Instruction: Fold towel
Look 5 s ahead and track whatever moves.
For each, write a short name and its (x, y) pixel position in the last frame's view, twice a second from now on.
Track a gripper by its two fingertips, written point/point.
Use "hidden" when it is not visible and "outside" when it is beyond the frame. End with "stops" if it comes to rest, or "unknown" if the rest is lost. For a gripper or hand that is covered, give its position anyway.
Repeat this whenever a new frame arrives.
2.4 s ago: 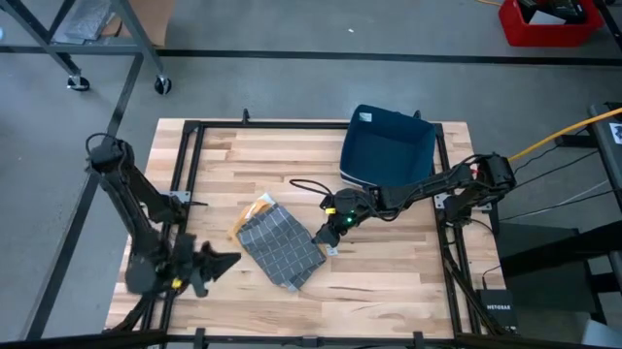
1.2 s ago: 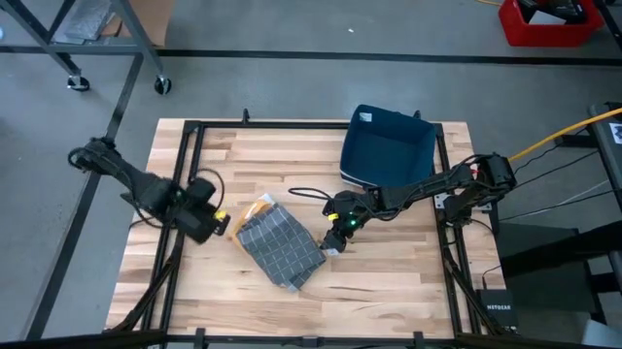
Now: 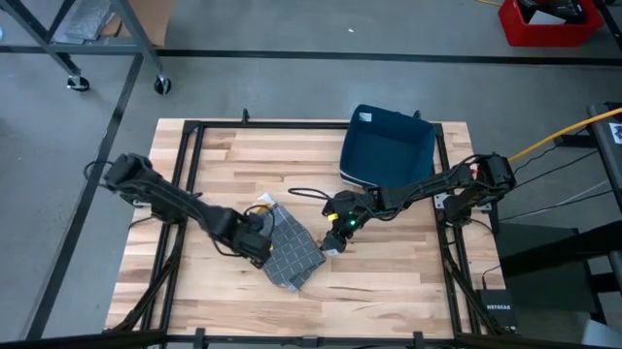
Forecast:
grey checked towel: (281, 246) (285, 237) stops
yellow towel: (275, 239) (289, 233) stops
white towel: (281, 240) (289, 233) stops
robot's left gripper: (250, 248)/(250, 248) (264, 215)/(264, 215) (267, 202)/(267, 202) (244, 207)/(245, 208) (244, 213)/(252, 217) (260, 218)/(267, 221) (258, 220)/(265, 223) (259, 215)/(266, 217) (260, 210)/(267, 213) (267, 217)/(274, 220) (261, 219)/(269, 222)
robot's right gripper: (321, 250)/(325, 242) (320, 248)/(325, 240) (323, 250)/(328, 243) (339, 237)/(345, 228) (341, 243)/(348, 235) (325, 241)/(335, 237) (315, 237)/(325, 235) (314, 234)/(324, 233) (310, 231)/(319, 231) (312, 231)/(322, 232) (314, 230)/(325, 232)

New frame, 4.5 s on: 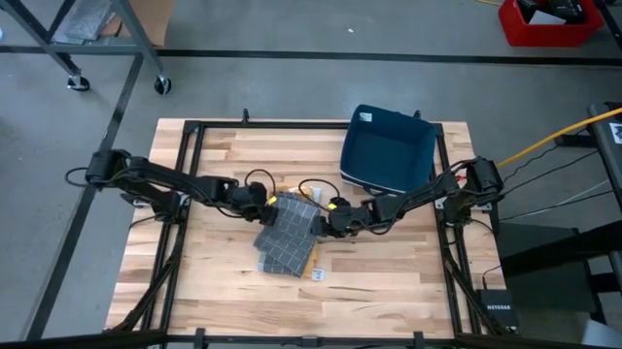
grey checked towel: (288, 235) (287, 234) (286, 233) (285, 233) (283, 233) (282, 234) (280, 228) (286, 207) (306, 193) (328, 183) (350, 173)
yellow towel: (293, 232) (293, 232) (294, 232) (294, 232) (294, 232) (294, 232) (293, 226) (296, 202) (321, 175) (344, 161) (366, 150)
white towel: (291, 232) (291, 231) (291, 231) (292, 231) (292, 231) (292, 231) (292, 225) (299, 203) (323, 179) (348, 166) (372, 156)
robot's left gripper: (267, 217)/(274, 220) (261, 219)/(269, 222) (262, 219)/(269, 222) (269, 225)/(276, 227) (272, 226)/(278, 229) (277, 230)/(278, 231) (280, 224)/(280, 225) (285, 202)/(286, 203) (310, 179)/(311, 180) (345, 168)/(346, 168) (373, 148)/(374, 148)
robot's right gripper: (312, 231)/(322, 232) (314, 230)/(325, 232) (308, 234)/(318, 237) (306, 232)/(316, 235) (298, 232)/(307, 235) (296, 230)/(300, 231) (293, 222)/(296, 222) (297, 203)/(300, 203) (319, 183)/(322, 183) (348, 175)/(351, 175) (375, 155)/(378, 156)

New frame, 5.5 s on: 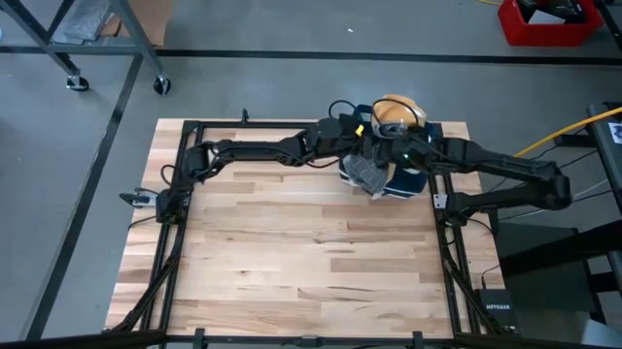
yellow towel: (388, 139) (387, 149) (386, 159) (386, 159) (384, 161) (383, 162) (382, 163) (381, 164) (381, 165) stops
white towel: (397, 146) (398, 157) (400, 167) (401, 167) (401, 169) (402, 170) stops
robot's left gripper: (383, 142)/(383, 142) (379, 143)/(380, 143) (370, 154)/(372, 154) (371, 145)/(375, 146) (367, 151)/(371, 153) (368, 152)/(372, 155) (365, 156)/(369, 159) (367, 146)/(370, 151) (371, 154)/(374, 160) (363, 172)/(365, 178) (358, 183)/(360, 189)
robot's right gripper: (388, 150)/(392, 151) (393, 159)/(397, 160) (394, 174)/(398, 175) (392, 174)/(402, 175) (387, 165)/(399, 166) (389, 150)/(400, 152) (380, 150)/(392, 150) (390, 146)/(403, 146) (380, 145)/(392, 145) (366, 152)/(378, 151) (377, 152)/(390, 151)

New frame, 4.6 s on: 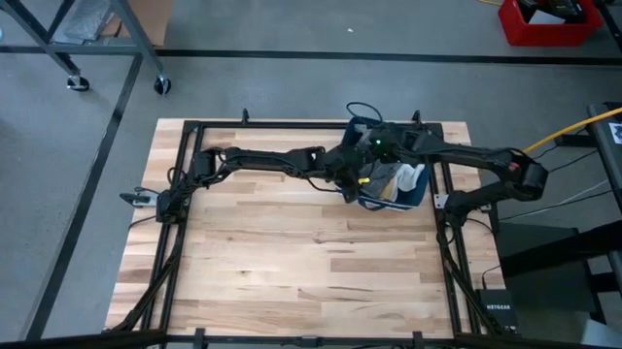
robot's left gripper: (359, 176)/(362, 182) (359, 184)/(361, 190) (366, 180)/(369, 187) (373, 184)/(375, 190) (369, 187)/(370, 194) (366, 190)/(368, 197) (347, 175)/(347, 183) (256, 161)/(257, 170) (238, 182)/(240, 190) (242, 175)/(244, 182) (244, 177)/(247, 183)
robot's right gripper: (367, 153)/(379, 152) (378, 154)/(391, 152) (372, 139)/(385, 138) (376, 153)/(387, 150) (371, 182)/(382, 177) (371, 181)/(382, 177) (370, 147)/(379, 143) (421, 158)/(423, 152) (387, 180)/(386, 174) (378, 182)/(381, 174) (374, 191)/(379, 183)

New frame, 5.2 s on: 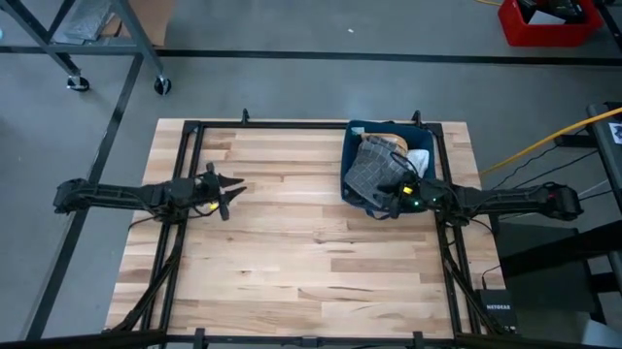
robot's right gripper: (373, 196)/(378, 189) (373, 196)/(378, 189) (376, 191)/(379, 184) (384, 184)/(385, 176) stops

